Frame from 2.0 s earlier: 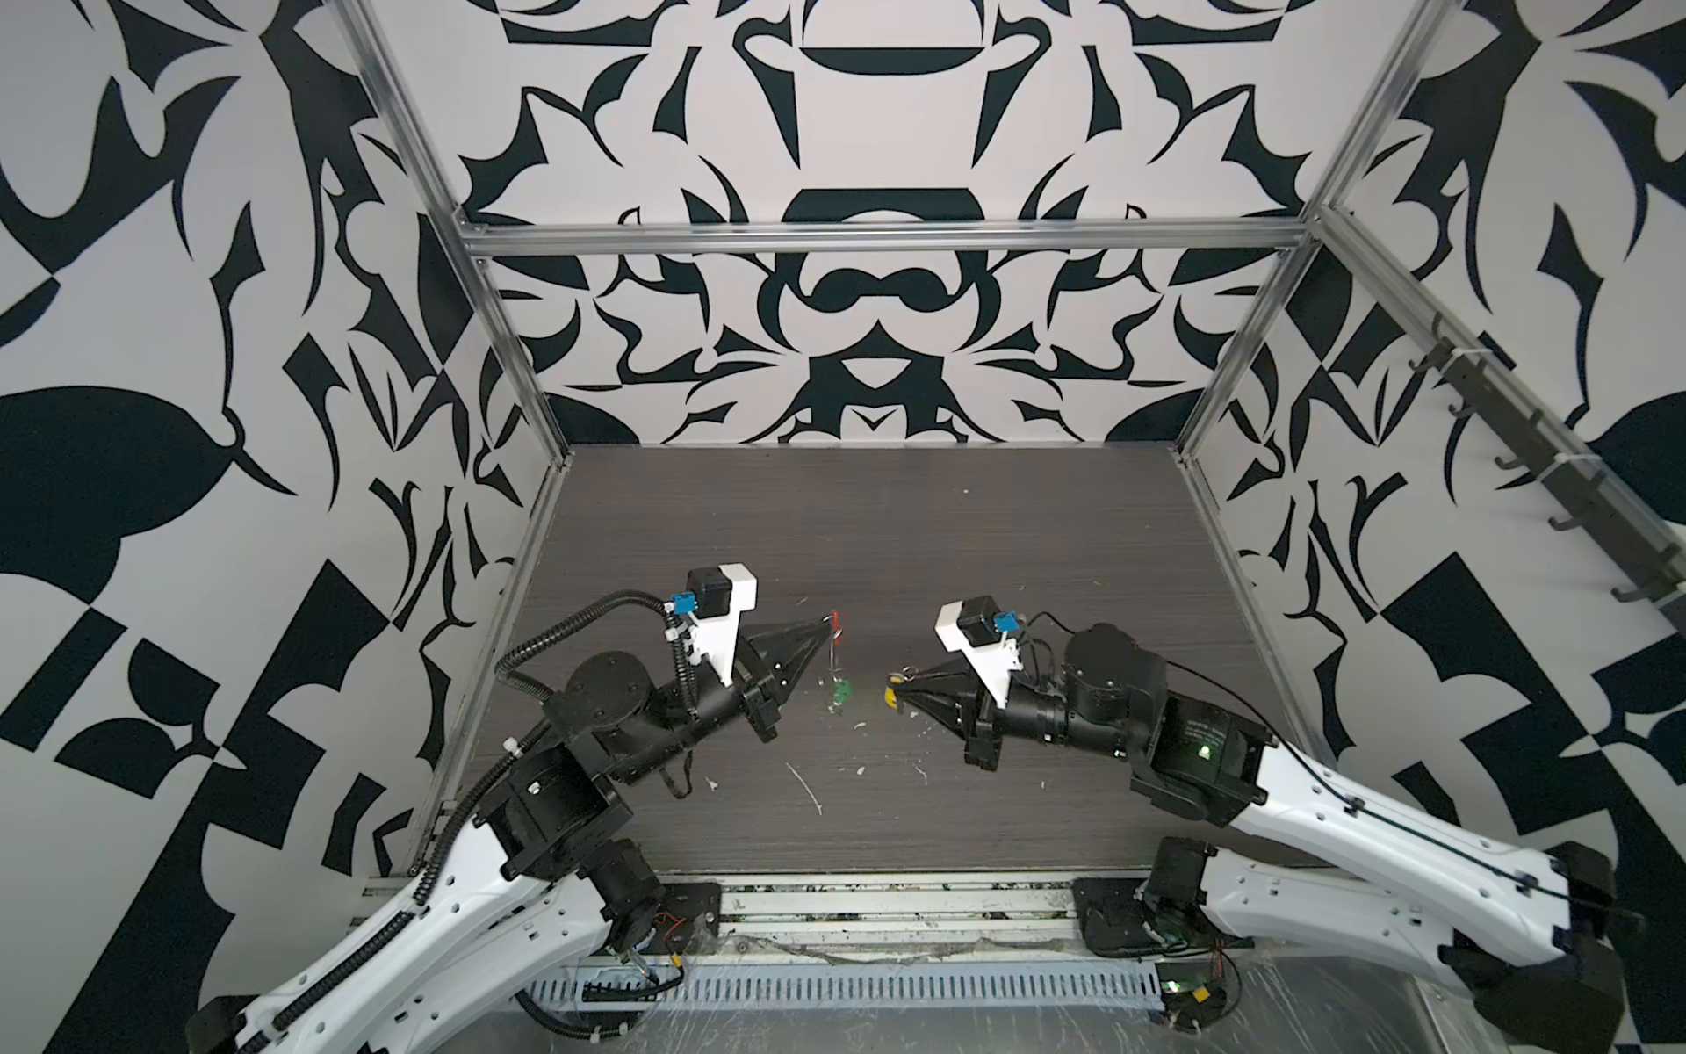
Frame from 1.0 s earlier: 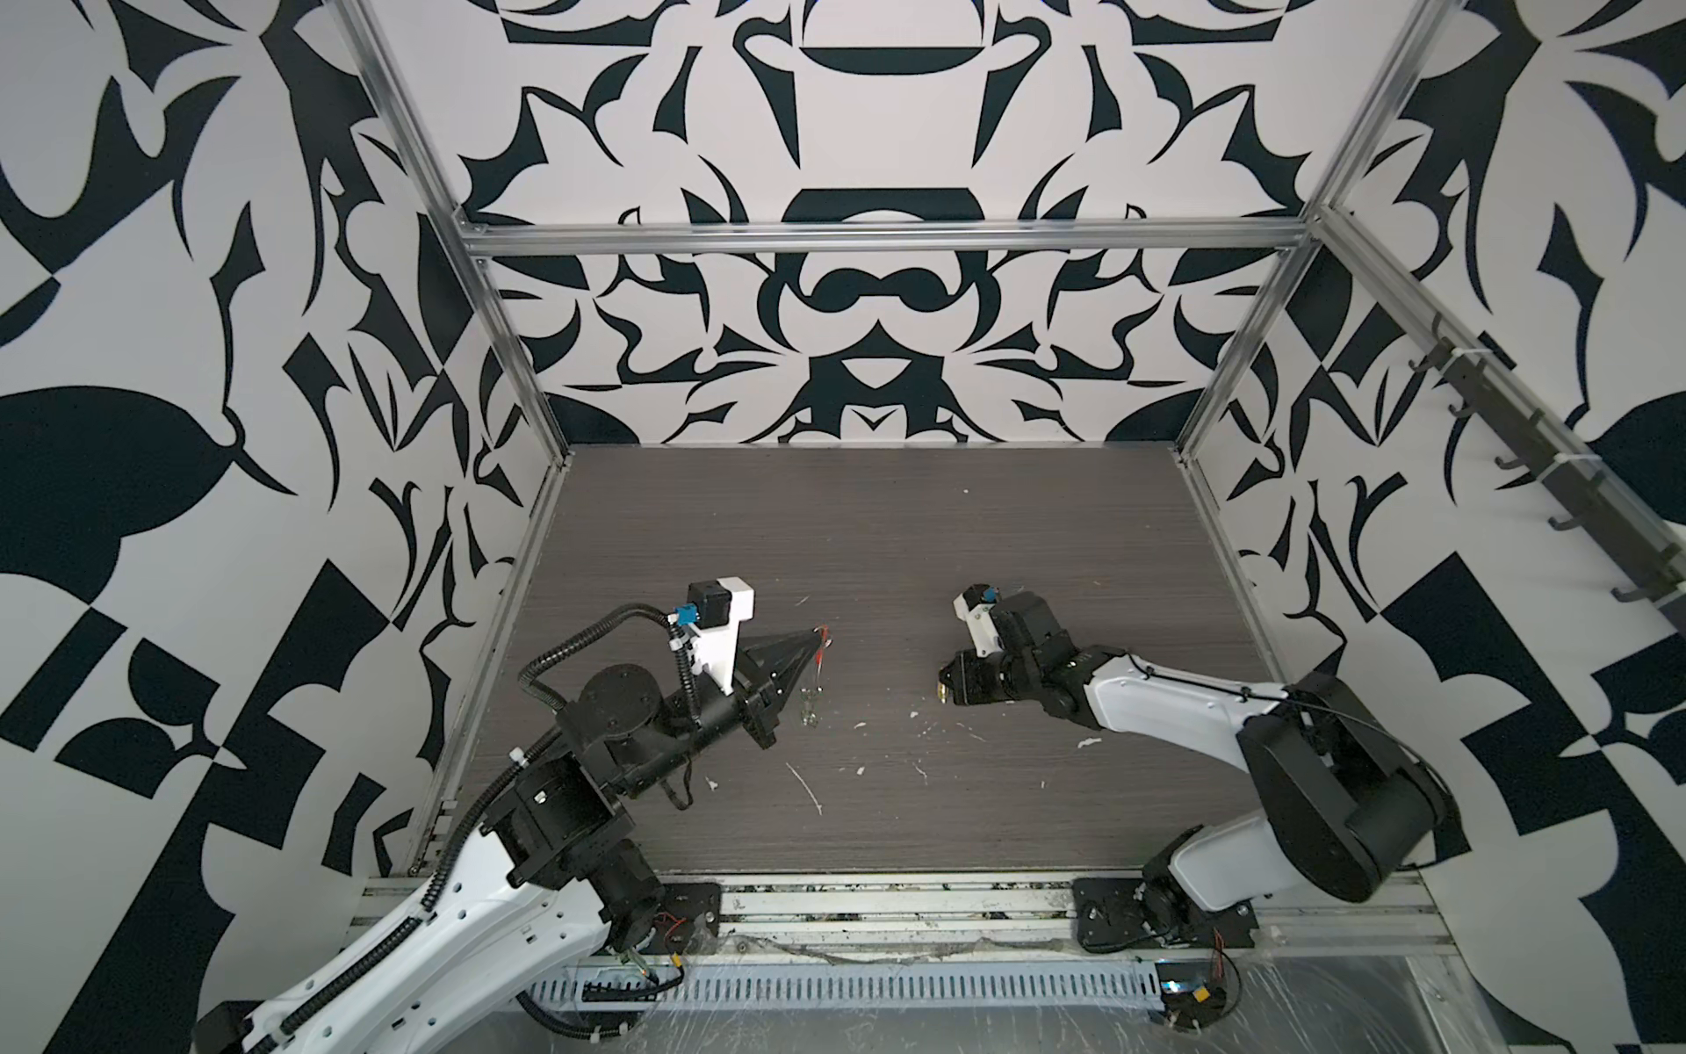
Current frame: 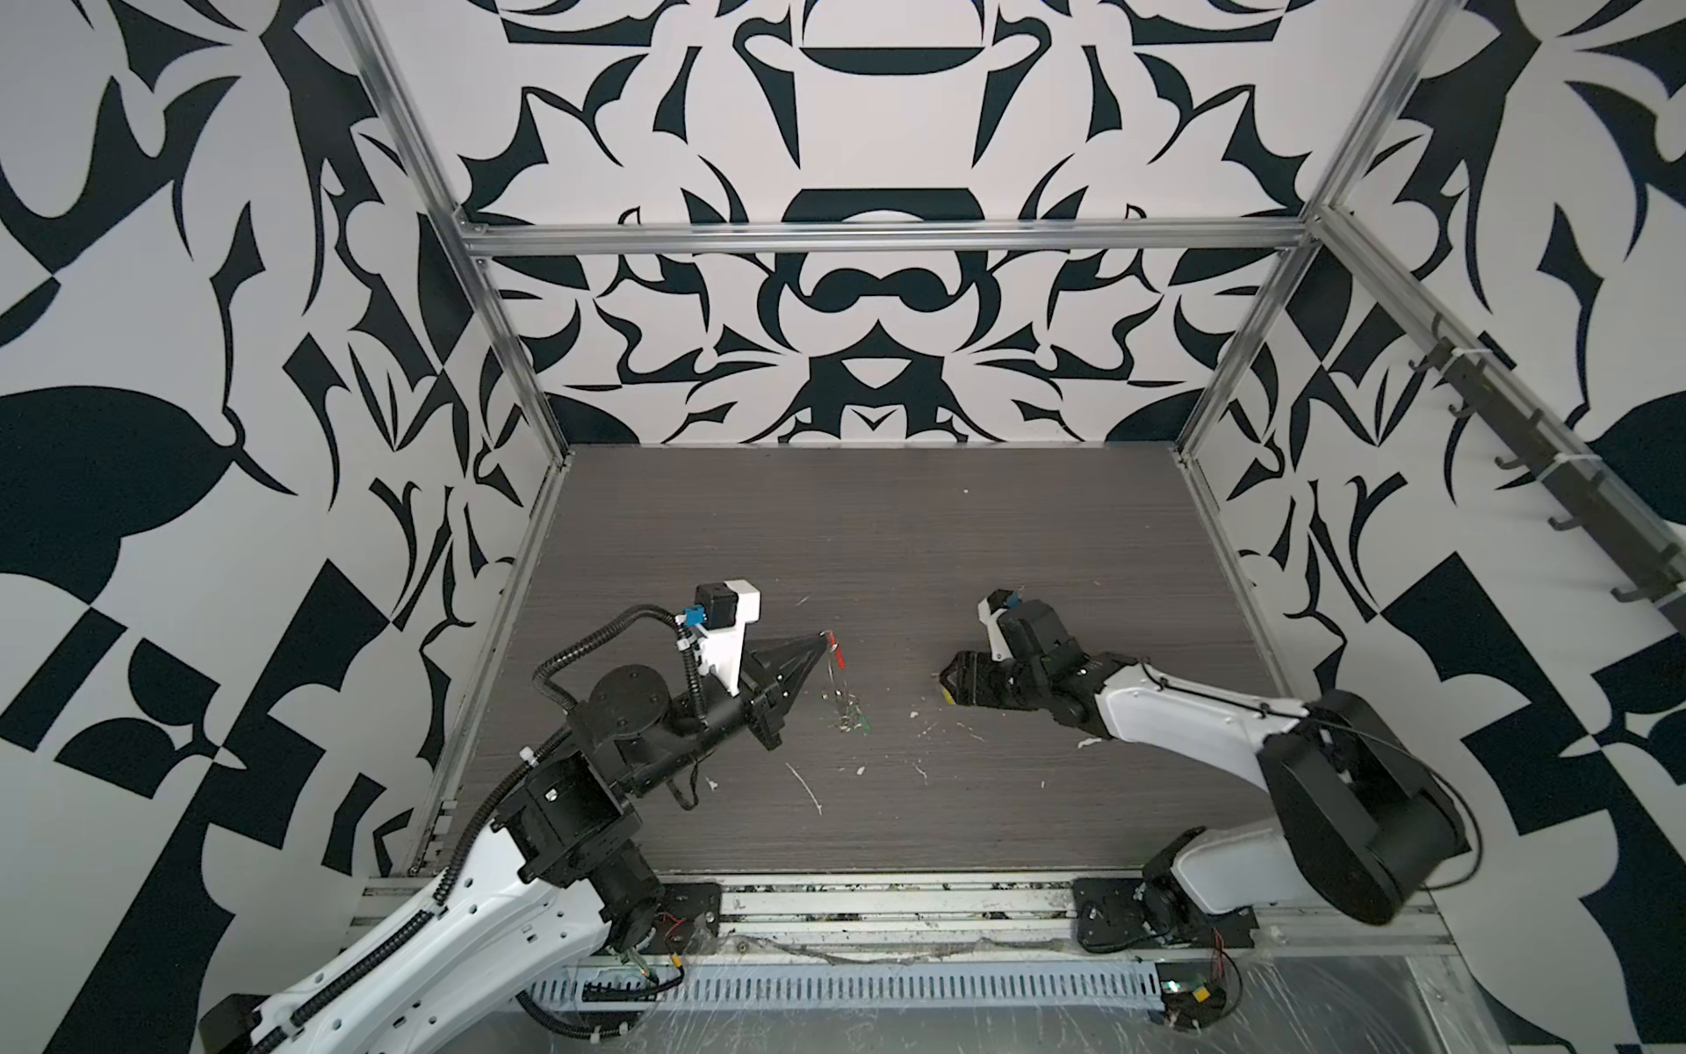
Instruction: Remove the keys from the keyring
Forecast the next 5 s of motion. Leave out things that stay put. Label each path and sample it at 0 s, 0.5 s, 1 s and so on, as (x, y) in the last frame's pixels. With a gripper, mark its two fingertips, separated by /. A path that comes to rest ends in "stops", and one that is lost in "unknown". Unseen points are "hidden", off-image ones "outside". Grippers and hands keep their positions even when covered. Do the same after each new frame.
large metal keyring with red handle: (835, 659) (835, 646) (822, 627) (822, 615) (822, 605) (825, 601) (853, 603) (855, 644) (850, 668) (848, 675) (848, 603)
green-capped key: (851, 714) (830, 701) (801, 680) (821, 659) (838, 643) hidden (859, 646) (825, 694) (828, 739) (864, 772) (864, 706)
robot's left gripper: (823, 640)/(823, 640) (825, 623)/(825, 623) (818, 602)/(818, 602) (816, 601)/(816, 601) (817, 602)/(817, 602) (812, 605)/(835, 613) (785, 618)/(824, 638) (778, 629)/(822, 663) (813, 645)/(847, 677) (835, 665)/(839, 669) (837, 602)/(840, 603)
robot's right gripper: (942, 676)/(979, 680) (899, 678)/(928, 654) (832, 698)/(861, 652) (812, 674)/(843, 631) (823, 649)/(832, 638) (849, 634)/(849, 634) (889, 628)/(889, 628) (899, 665)/(899, 665) (897, 691)/(897, 691) (893, 678)/(895, 670) (903, 673)/(917, 645)

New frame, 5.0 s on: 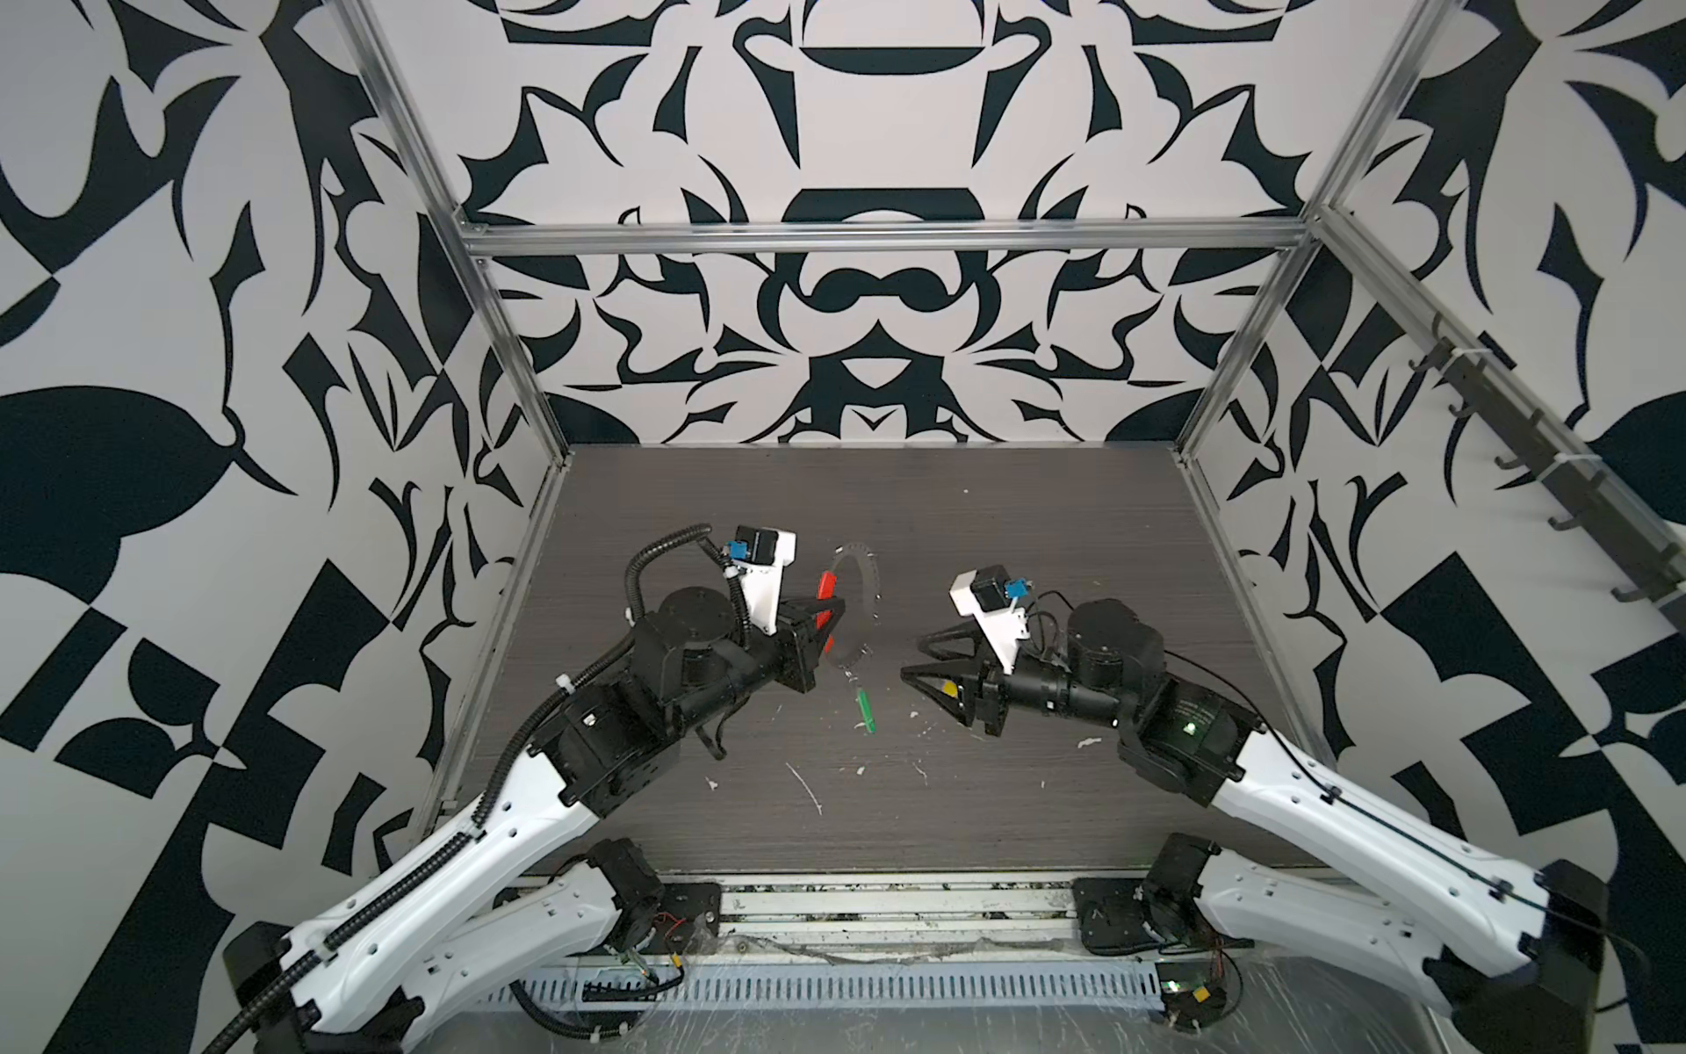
large metal keyring with red handle: (848, 603) (851, 588) (851, 582) (848, 582) (848, 580) (844, 578) (854, 626) (878, 713) (862, 701) (869, 747) (880, 749)
green-capped key: (864, 706) (872, 675) (872, 696) (867, 685) (867, 685) (858, 668) (860, 674) (870, 690) (877, 679) (879, 707) (885, 706)
robot's left gripper: (837, 601)/(840, 603) (840, 584)/(843, 585) (839, 582)/(842, 583) (838, 581)/(842, 582) (838, 580)/(841, 580) (835, 578)/(838, 579) (815, 590)/(831, 590) (786, 609)/(816, 612) (845, 655)/(861, 675) (863, 667)/(872, 683) (881, 679)/(883, 684)
robot's right gripper: (903, 673)/(917, 645) (870, 679)/(883, 653) (855, 667)/(870, 645) (854, 665)/(866, 648) (852, 658)/(859, 648) (854, 652)/(854, 652) (866, 657)/(866, 657) (875, 659)/(875, 659) (891, 657)/(891, 657) (888, 687)/(888, 687) (888, 688)/(888, 688)

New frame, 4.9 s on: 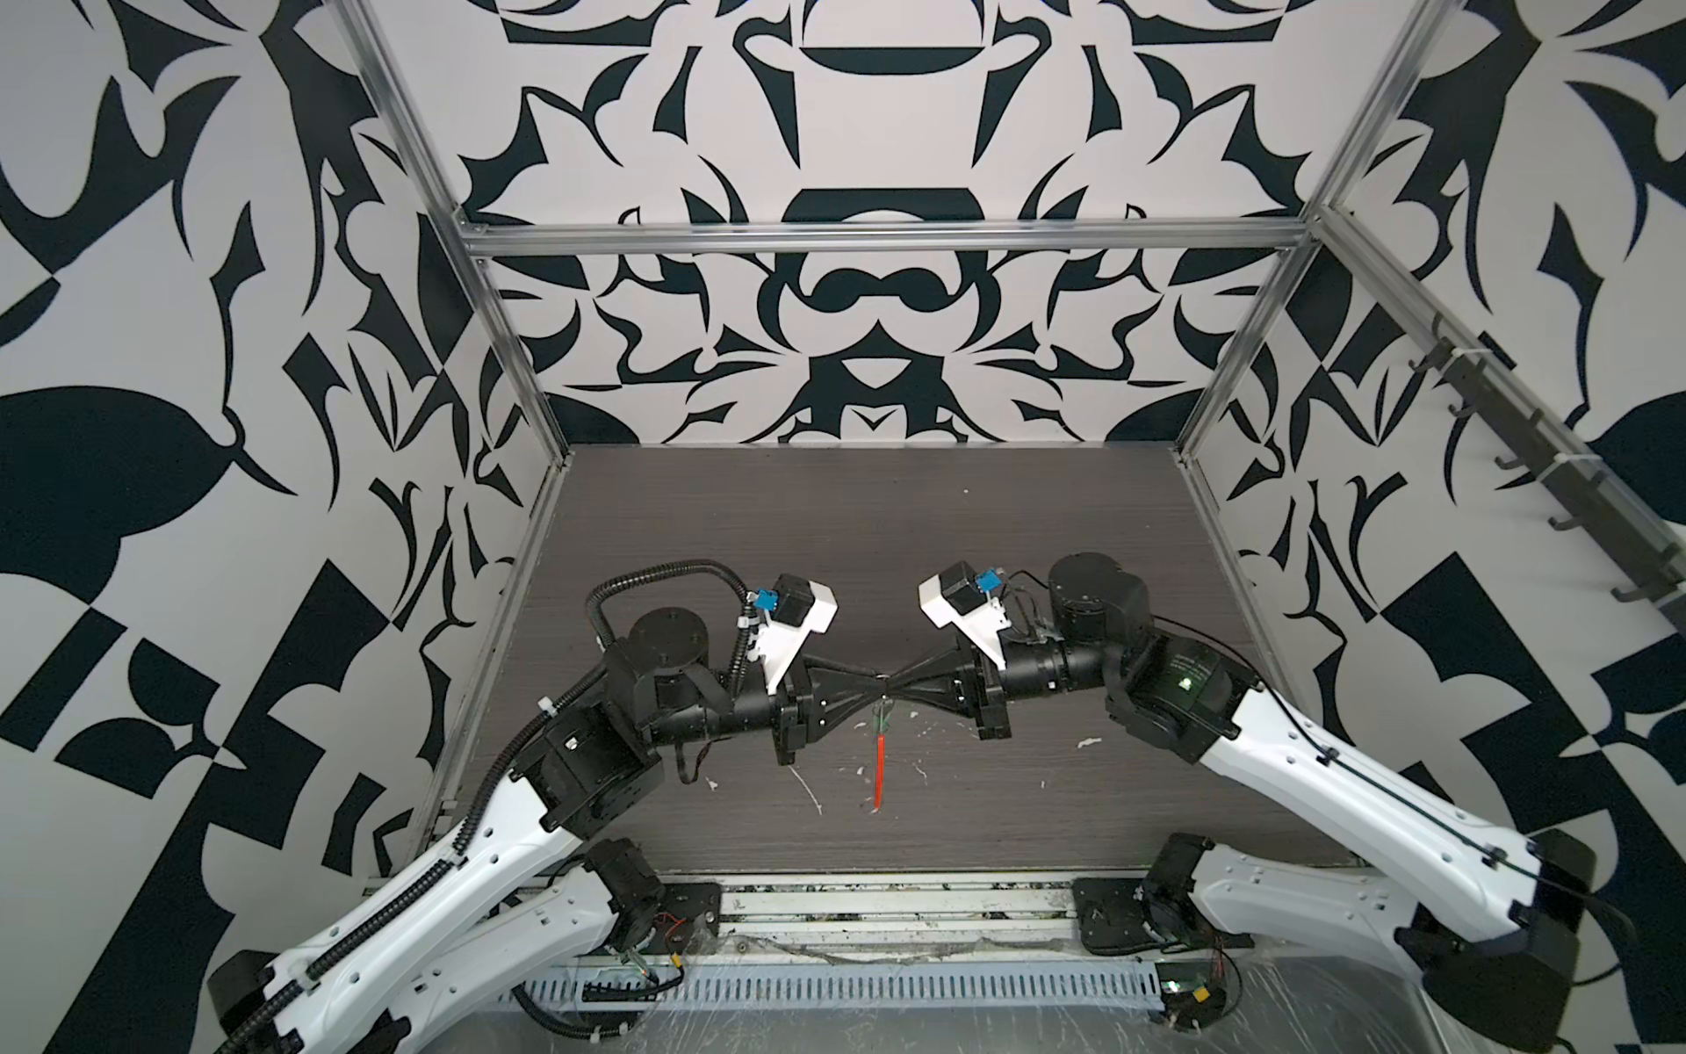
large metal keyring with red handle: (880, 754) (880, 729) (880, 704) (875, 711) (872, 735) (868, 720) (871, 732) (874, 753) (875, 756) stops
robot's left gripper: (879, 677)/(883, 686) (881, 672)/(881, 673) (868, 652)/(868, 652) (868, 650)/(868, 650) (872, 662)/(872, 662) (873, 662)/(873, 662) (871, 677)/(871, 677) (874, 691)/(874, 691) (874, 701)/(874, 702) stops
robot's right gripper: (888, 689)/(888, 689) (888, 681)/(888, 680) (911, 680)/(918, 650) (880, 708)/(889, 670) (873, 698)/(887, 659) (875, 686)/(877, 679) (882, 696)/(883, 695) stops

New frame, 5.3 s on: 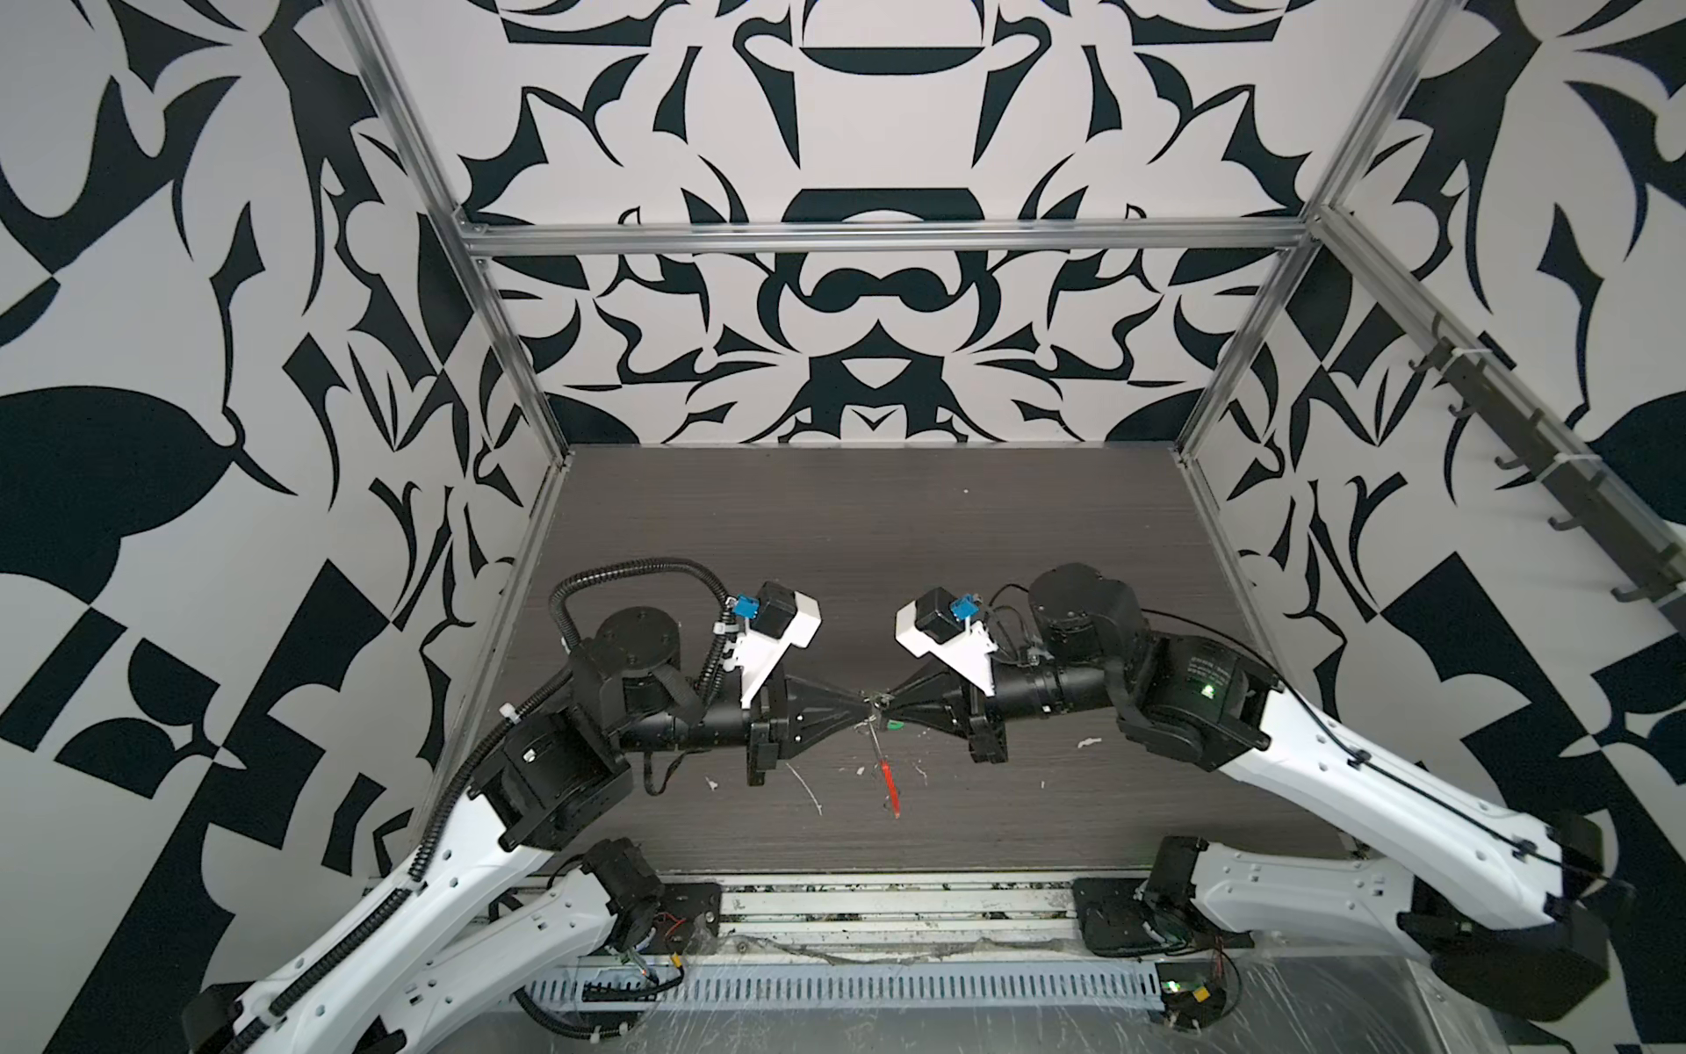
large metal keyring with red handle: (885, 764) (864, 740) (867, 731) (870, 722) (873, 722) (875, 731) (875, 734) (876, 739) (883, 748) (882, 754) (872, 759)
green-capped key: (893, 722) (859, 725) (862, 717) (865, 708) (867, 709) (865, 719) (863, 720) (869, 717) (881, 721) stops
robot's left gripper: (868, 710)/(868, 710) (850, 679)/(850, 679) (861, 670)/(862, 670) (862, 662)/(862, 662) (861, 664)/(861, 664) (864, 672)/(864, 672) (865, 674)/(865, 674) (863, 665)/(871, 688) (861, 672)/(871, 694) (870, 707)/(874, 715) (873, 709)/(873, 709)
robot's right gripper: (883, 705)/(884, 703) (864, 704)/(864, 703) (860, 692)/(860, 691) (895, 707)/(906, 674) (879, 679)/(892, 640) (868, 690)/(878, 652) (871, 679)/(871, 678) (877, 688)/(877, 688) (884, 699)/(884, 699) stops

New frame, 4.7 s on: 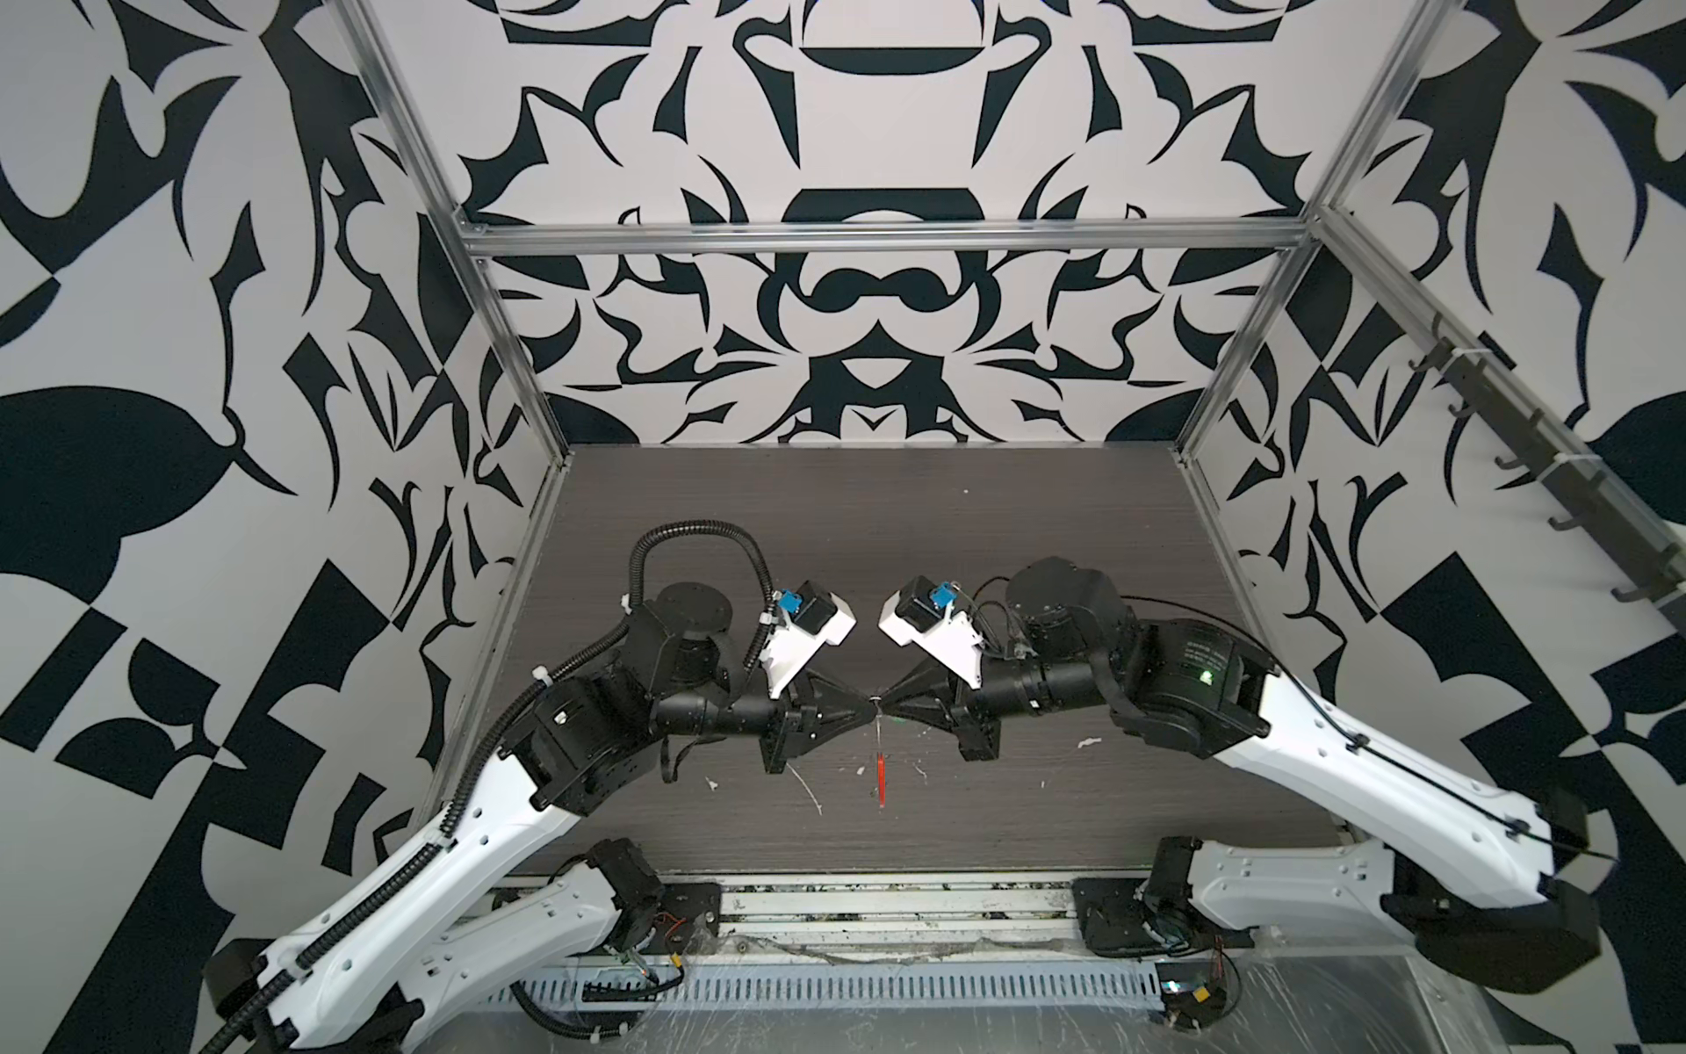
robot's left gripper: (872, 707)/(875, 713) (871, 706)/(871, 706) (867, 694)/(867, 694) (876, 697)/(876, 697) (871, 689)/(871, 689) (867, 682)/(867, 682) (868, 682)/(868, 682) (868, 685)/(868, 685) (869, 685)/(869, 686) (869, 684)/(869, 684) (862, 672)/(871, 699)
robot's right gripper: (882, 704)/(882, 704) (877, 702)/(879, 696) (897, 713)/(908, 668) (889, 714)/(897, 669) (888, 702)/(889, 693) (882, 700)/(882, 699) (867, 707)/(867, 706) (907, 708)/(911, 673) (876, 688)/(880, 665) (875, 686)/(875, 686) (879, 697)/(879, 697)

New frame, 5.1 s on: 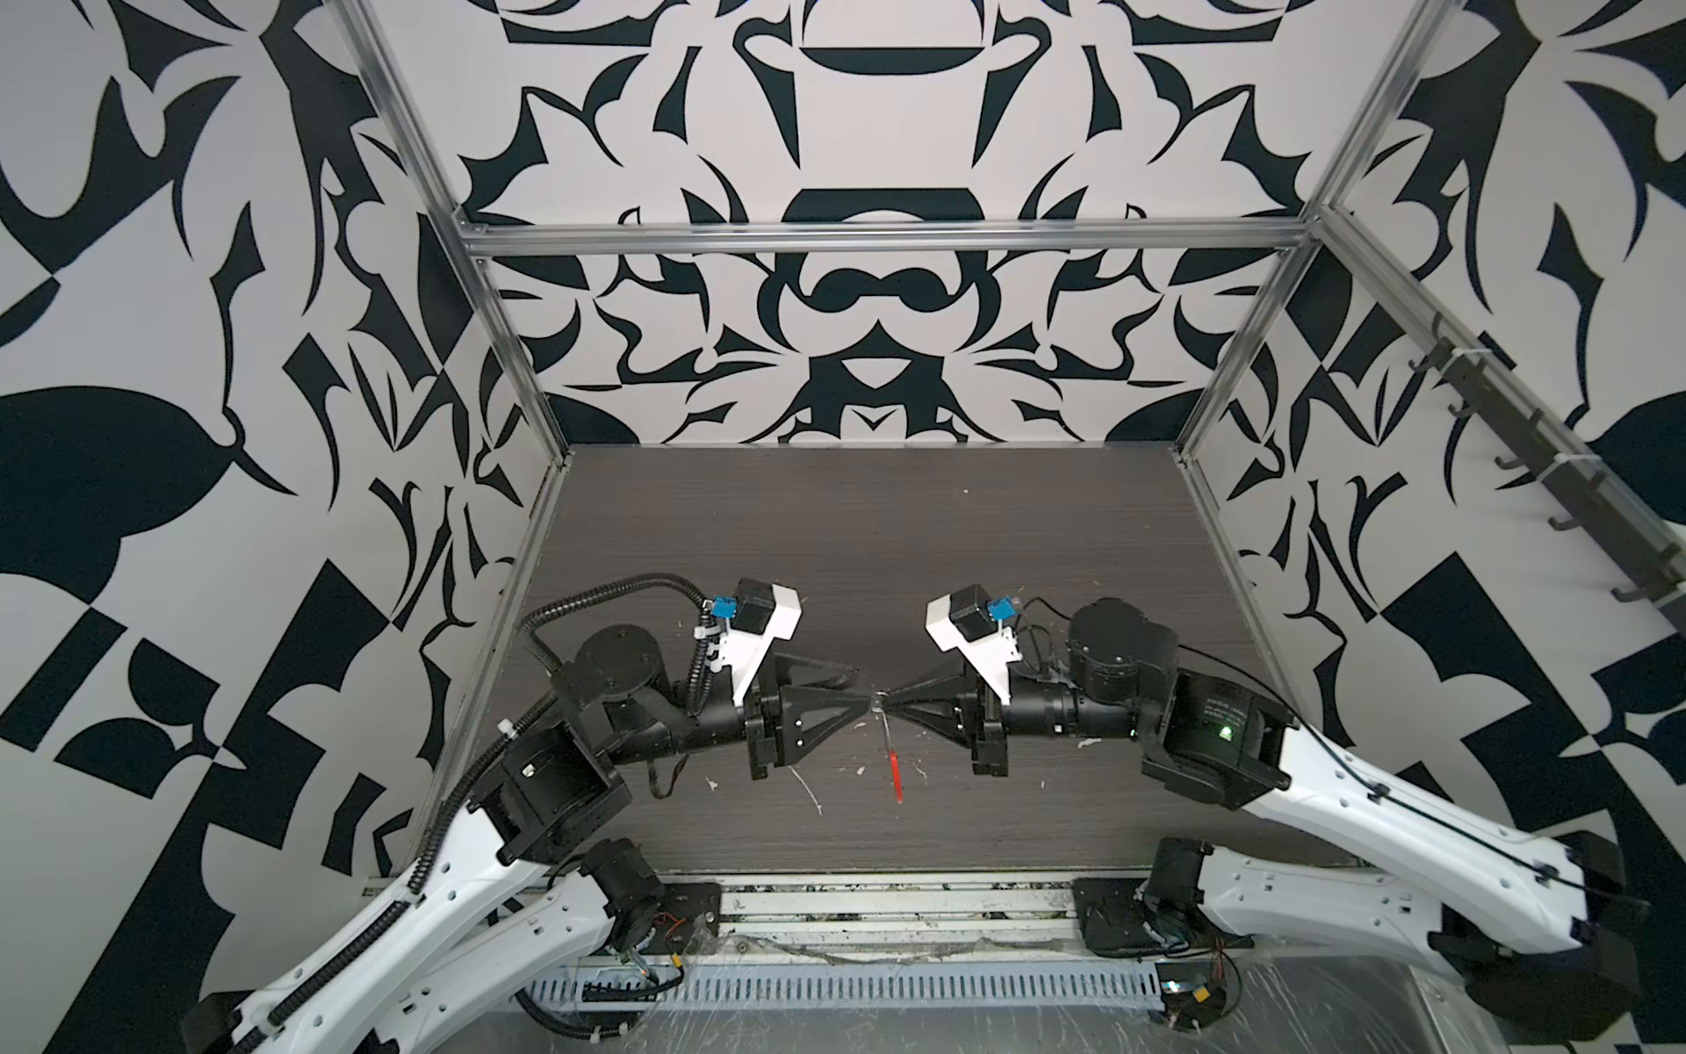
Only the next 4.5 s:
large metal keyring with red handle: (893, 754) (898, 767) (896, 775) (889, 768) (875, 758) (885, 756) (882, 747) (877, 730) (838, 742) (814, 729)
green-capped key: (882, 733) (893, 738) (890, 740) (885, 736) (874, 731) (882, 730) (887, 722) (875, 725) (854, 720) (837, 703)
robot's left gripper: (859, 673)/(868, 701) (870, 680)/(877, 696) (879, 699)/(884, 709) (881, 706)/(881, 707) (869, 696)/(869, 696) (872, 694)/(872, 694) (870, 687)/(870, 687) (872, 670)/(872, 670) (872, 667)/(872, 667) (865, 654)/(865, 654)
robot's right gripper: (885, 702)/(885, 702) (888, 714)/(888, 714) (887, 718)/(887, 718) (886, 714)/(886, 714) (907, 712)/(916, 676) (891, 718)/(897, 674) (888, 705)/(888, 705) (870, 710)/(870, 709) (854, 707)/(854, 706) (838, 689)/(839, 689)

